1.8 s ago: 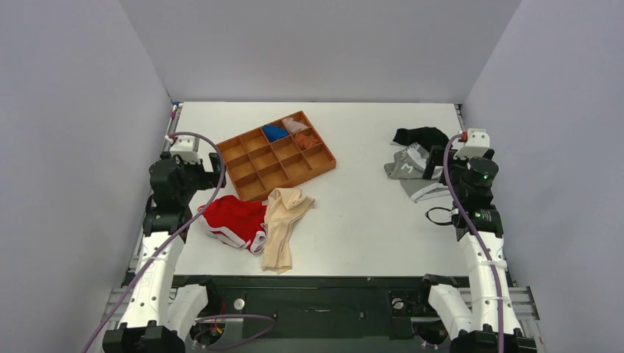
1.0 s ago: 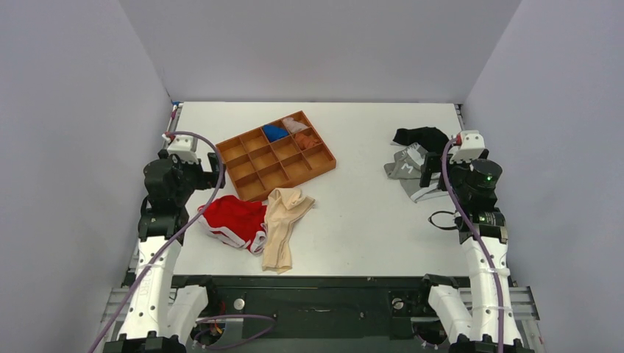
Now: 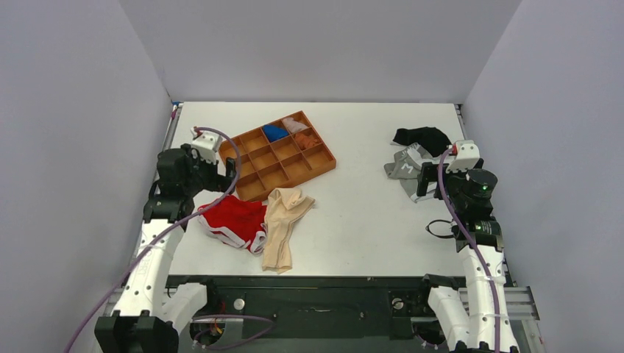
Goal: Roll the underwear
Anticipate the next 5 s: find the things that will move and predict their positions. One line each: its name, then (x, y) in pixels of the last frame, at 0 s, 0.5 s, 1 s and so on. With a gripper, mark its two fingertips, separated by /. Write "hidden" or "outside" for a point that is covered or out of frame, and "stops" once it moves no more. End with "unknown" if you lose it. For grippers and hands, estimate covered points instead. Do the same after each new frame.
orange wooden compartment tray: (276, 156) (276, 156) (276, 156) (274, 156) (266, 155) (251, 152) (239, 151) stops
robot's left gripper: (210, 164)/(239, 174) (239, 162)/(262, 175) (246, 163)/(266, 173) (250, 174)/(265, 181) (239, 170)/(250, 177) (218, 161)/(228, 170) (200, 145)/(215, 161) (205, 144)/(231, 157) (225, 167)/(250, 170) (231, 170)/(252, 170) (227, 177)/(240, 176)

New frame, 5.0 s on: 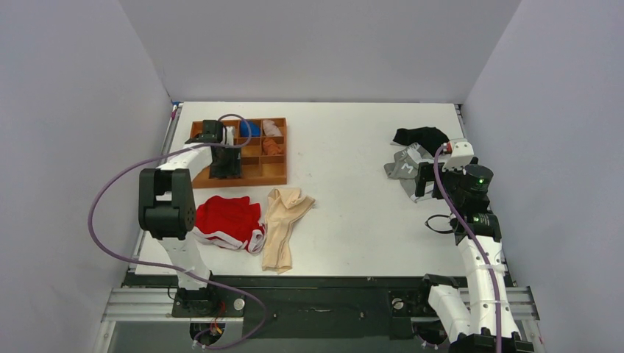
red underwear with white trim: (229, 222) (228, 222) (227, 222) (227, 222) (229, 223) (226, 223) (220, 221) (209, 218) (200, 216) (192, 216) (189, 215)
beige underwear: (284, 225) (284, 225) (284, 225) (284, 225) (284, 225) (316, 208) (334, 201) (336, 189) (337, 167) (344, 202) (349, 213)
robot's left gripper: (227, 177)/(240, 176) (220, 182)/(240, 182) (214, 164)/(241, 171) (214, 207)/(238, 223) (217, 219)/(237, 237) (237, 216)/(254, 238) (245, 223)/(252, 233) (204, 209)/(225, 226) (225, 166)/(250, 180) (245, 157)/(268, 170) (288, 179)/(302, 203)
robot's right gripper: (417, 177)/(450, 173) (416, 177)/(449, 173) (380, 192)/(407, 175) (323, 210)/(337, 186) (301, 206)/(308, 192) (332, 185)/(334, 183) (349, 180)/(351, 178) (348, 178)/(350, 177) (340, 129)/(342, 126) (365, 202)/(366, 199) (380, 210)/(381, 208)

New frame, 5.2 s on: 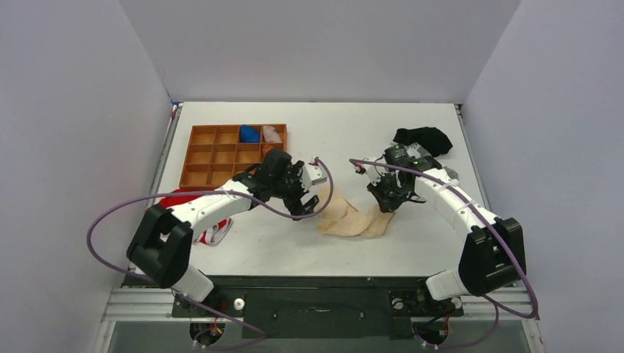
beige underwear: (351, 216) (355, 218) (354, 219) (354, 219) (354, 217) (356, 200) (359, 150) (348, 190) (345, 206) stops
robot's left gripper: (306, 190)/(315, 214) (340, 201)/(345, 220) (355, 210)/(358, 222) (355, 213)/(359, 225) (353, 216)/(354, 222) (355, 192)/(356, 193) (340, 104)/(341, 105) (318, 219)/(320, 226) (314, 217)/(318, 239) (314, 209)/(319, 235) (323, 229)/(323, 252)
robot's right gripper: (383, 210)/(384, 209) (383, 213)/(385, 212) (383, 216)/(384, 215) (383, 216)/(385, 215) (384, 217)/(385, 216) (386, 196)/(387, 195) (392, 125)/(394, 123) (377, 216)/(383, 208) (376, 222)/(385, 209) (379, 211)/(390, 199) (396, 223)/(407, 211)

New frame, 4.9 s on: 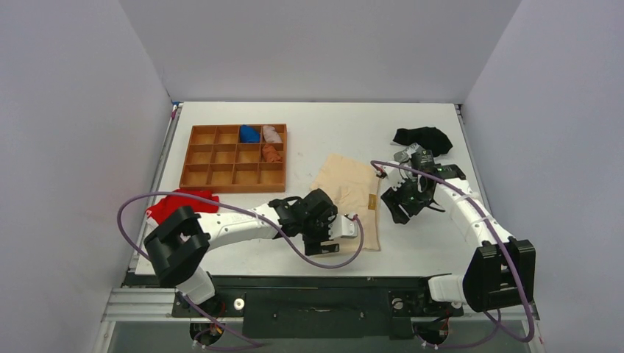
beige underwear: (345, 206) (345, 206) (344, 206) (344, 207) (345, 206) (345, 206) (345, 206) (345, 205) (343, 206) (338, 211) (334, 217)
robot's left gripper: (323, 227)/(324, 251) (321, 233)/(320, 255) (319, 243)/(318, 259) (319, 249)/(319, 251) (314, 242)/(314, 244) (313, 238)/(314, 239) (318, 234)/(318, 235) (319, 235)/(319, 236) (315, 236)/(316, 237) (302, 241)/(303, 242) (294, 239)/(294, 240)
robot's right gripper: (395, 221)/(406, 209) (397, 227)/(407, 215) (396, 227)/(406, 216) (393, 227)/(403, 216) (377, 238)/(383, 224) (377, 245)/(382, 229) (367, 253)/(368, 238) (368, 254)/(368, 242) (365, 243)/(366, 240) (363, 249)/(363, 246) (359, 249)/(359, 247)

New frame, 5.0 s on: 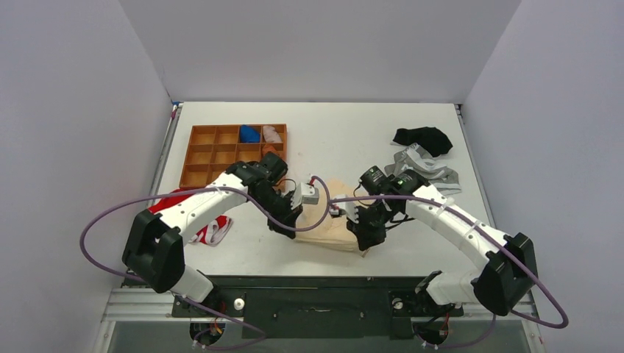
beige underwear: (333, 217) (338, 217) (342, 210) (343, 205) (342, 202) (341, 197) (338, 196) (334, 195) (332, 194) (337, 198) (340, 202)
robot's left gripper: (295, 235)/(295, 237) (316, 196)/(316, 197) (325, 179)/(326, 180) (328, 180)/(328, 181) (327, 177)/(327, 178) (319, 181)/(320, 182) (312, 176)/(313, 177) (306, 177)/(308, 178) (293, 165)/(313, 181) (296, 172)/(313, 193) (307, 184)/(316, 209)
robot's right gripper: (360, 248)/(360, 246) (372, 227)/(372, 225) (376, 212)/(377, 211) (378, 204)/(378, 203) (376, 198)/(376, 197) (370, 184)/(372, 182) (365, 183)/(373, 178) (355, 182)/(365, 176) (354, 185)/(364, 179) (363, 203)/(375, 196) (374, 197)/(387, 188)

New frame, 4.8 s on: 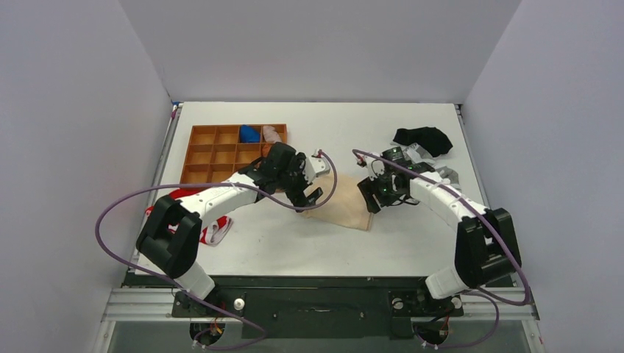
beige underwear: (339, 202) (340, 202) (340, 202) (340, 202) (340, 201) (340, 199) (340, 196) (340, 193) (340, 194) (338, 197) (332, 216)
robot's left gripper: (304, 180)/(315, 204) (307, 185)/(317, 209) (307, 184)/(316, 209) (306, 183)/(316, 208) (305, 183)/(315, 208) (305, 184)/(315, 208) (304, 184)/(314, 209) (302, 187)/(315, 210) (299, 189)/(312, 211) (305, 193)/(316, 218) (298, 214)/(304, 241)
robot's right gripper: (370, 209)/(384, 200) (368, 196)/(379, 188) (370, 198)/(374, 194) (370, 193)/(373, 192) (371, 191)/(373, 190) (369, 185)/(371, 184) (363, 178)/(367, 175) (363, 183)/(375, 173) (364, 202)/(377, 192) (363, 207)/(376, 197) (373, 231)/(384, 218)

